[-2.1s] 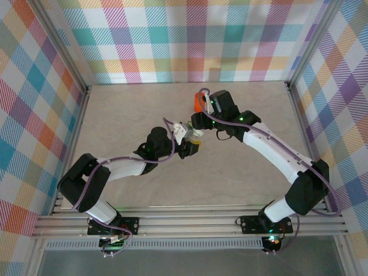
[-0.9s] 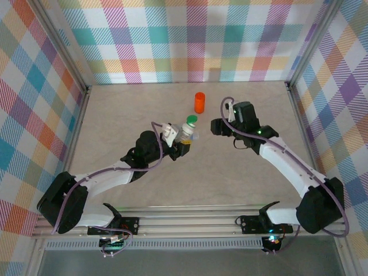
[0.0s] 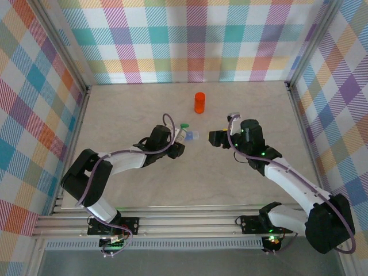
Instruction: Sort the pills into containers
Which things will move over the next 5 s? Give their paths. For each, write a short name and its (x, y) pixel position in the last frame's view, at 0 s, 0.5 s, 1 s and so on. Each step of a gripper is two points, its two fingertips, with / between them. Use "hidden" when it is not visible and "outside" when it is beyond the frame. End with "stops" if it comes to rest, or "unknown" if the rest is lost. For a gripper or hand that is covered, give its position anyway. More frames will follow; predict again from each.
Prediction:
white pill bottle with green cap: (181, 135) (180, 135) (179, 134) (177, 135) (176, 135) (176, 134) (178, 135) (179, 135) (178, 136) (178, 137) (174, 131)

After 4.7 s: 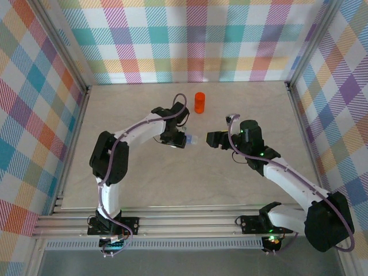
white pill bottle with green cap: (178, 137) (171, 127) (165, 117) (171, 115) (180, 119) (184, 121) (185, 122) (188, 119) (203, 117) (212, 121) hidden
robot's left gripper: (172, 144)/(181, 146) (172, 141)/(180, 144) (168, 122)/(177, 129) (173, 115)/(181, 123) (178, 120)/(185, 128) (184, 124)/(190, 133) (187, 125)/(192, 134) (185, 120)/(197, 139) (168, 116)/(186, 129) (139, 119)/(160, 117) (138, 121)/(159, 118)
robot's right gripper: (207, 134)/(218, 133) (206, 135)/(217, 134) (205, 130)/(217, 126) (198, 123)/(205, 113) (192, 123)/(196, 113) (182, 126)/(184, 114) (177, 132)/(178, 123) (177, 128)/(179, 122) (201, 114)/(210, 110) (207, 120)/(215, 119) (204, 113)/(212, 114)

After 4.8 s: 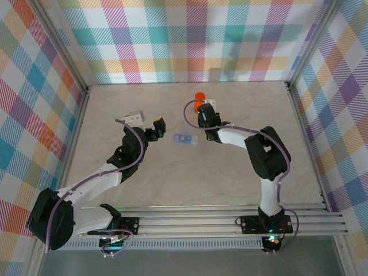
robot's left gripper: (137, 121)/(158, 118) (140, 122)/(160, 119) (142, 122)/(162, 119) (147, 117)/(167, 114) (175, 109)/(188, 104) (197, 111)/(205, 106) (200, 114)/(207, 110) (203, 114)/(209, 110) (206, 116)/(211, 113) (205, 117)/(210, 114) (205, 117)/(209, 115)
robot's right gripper: (204, 115)/(212, 115) (207, 113)/(215, 114) (206, 115)/(216, 117) (203, 112)/(216, 114) (216, 105)/(224, 107) (212, 107)/(219, 109) (212, 110)/(217, 111) (212, 111)/(216, 112) stops

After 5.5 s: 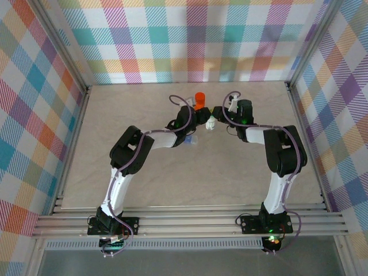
white pill bottle with green cap: (211, 120) (212, 121) (214, 122) (215, 121) (217, 112) (219, 99) stops
robot's left gripper: (205, 114)/(209, 112) (204, 118)/(212, 114) (187, 114)/(198, 110) (174, 123)/(187, 120) (172, 124)/(185, 121) (170, 124)/(184, 122) (164, 124)/(177, 121) (162, 134)/(171, 131) (168, 138)/(175, 135) stops
robot's right gripper: (212, 110)/(215, 111) (214, 110)/(221, 112) (210, 110)/(221, 110) (208, 122)/(219, 121) (216, 108)/(224, 108) (216, 98)/(225, 98) (214, 99)/(227, 100) (205, 113)/(218, 112) (193, 136)/(203, 137) (192, 139)/(199, 140) (191, 136)/(198, 136)

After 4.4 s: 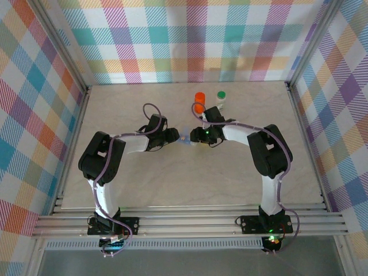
robot's left gripper: (170, 138)/(177, 135) (171, 141)/(178, 138) (164, 124)/(172, 120) (169, 129)/(176, 126) (173, 131)/(179, 128) (179, 133)/(184, 131) (180, 139)/(185, 137) (178, 141)/(183, 141) (176, 135)/(182, 136) (173, 135)/(184, 136) (172, 138)/(183, 140)

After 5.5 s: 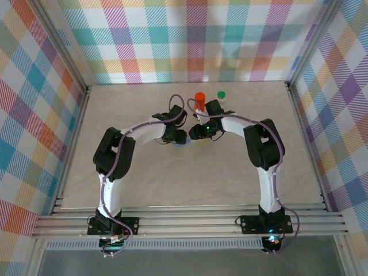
robot's left gripper: (172, 140)/(182, 142) (172, 138)/(183, 139) (152, 124)/(168, 124) (112, 135)/(131, 130) (111, 139)/(131, 136) (111, 138)/(131, 135) (117, 137)/(136, 136) (117, 137)/(136, 136) (117, 138)/(137, 136) stops
robot's right gripper: (191, 137)/(196, 136) (194, 138)/(200, 138) (213, 126)/(224, 126) (242, 129)/(263, 129) (254, 134)/(273, 139) (254, 132)/(273, 137) (238, 138)/(256, 135) (242, 131)/(260, 130) stops

